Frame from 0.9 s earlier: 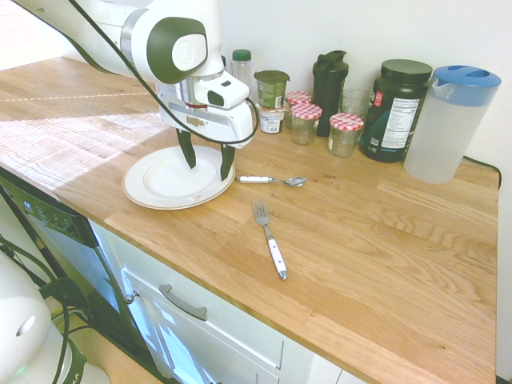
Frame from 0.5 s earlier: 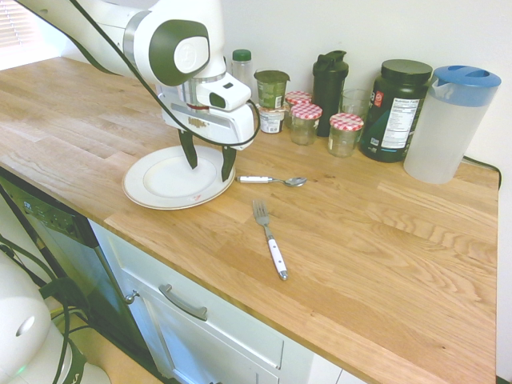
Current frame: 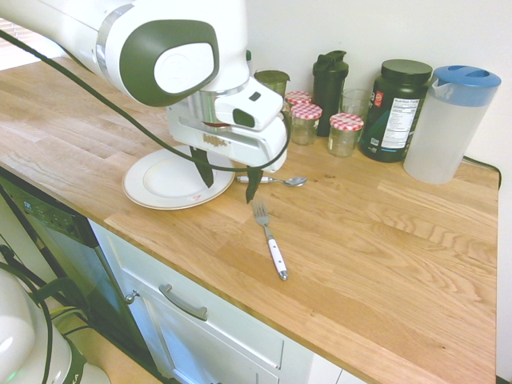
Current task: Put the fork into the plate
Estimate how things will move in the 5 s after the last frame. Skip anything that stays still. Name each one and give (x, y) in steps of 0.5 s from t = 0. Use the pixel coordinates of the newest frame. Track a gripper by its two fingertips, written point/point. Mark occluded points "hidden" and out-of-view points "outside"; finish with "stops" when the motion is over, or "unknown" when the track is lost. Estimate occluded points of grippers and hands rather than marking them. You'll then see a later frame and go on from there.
fork with white handle: (270, 239) (270, 239) (270, 239) (270, 239) (270, 239) (269, 240) (265, 241) (265, 241) (258, 221) (250, 198) (223, 170)
gripper: (249, 200)/(212, 186) (281, 228)/(237, 217) (286, 236)/(241, 228) (290, 247)/(245, 240) (285, 246)/(241, 239) (283, 251)/(247, 245) (277, 250)/(258, 247) (269, 246)/(264, 246) (272, 239)/(268, 238) (263, 207)/(258, 207) (222, 174)/(218, 175)

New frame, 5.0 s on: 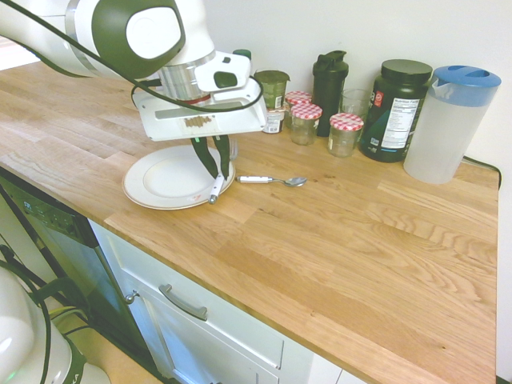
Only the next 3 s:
fork with white handle: (223, 170) (195, 159) (190, 151) (186, 156) (184, 161) (185, 165) (186, 169)
gripper: (222, 174)/(218, 175) (196, 163)/(192, 164) (192, 156)/(188, 156) (187, 164)/(184, 164) (189, 166)/(186, 166) (189, 168)/(186, 168) (191, 173)/(187, 173)

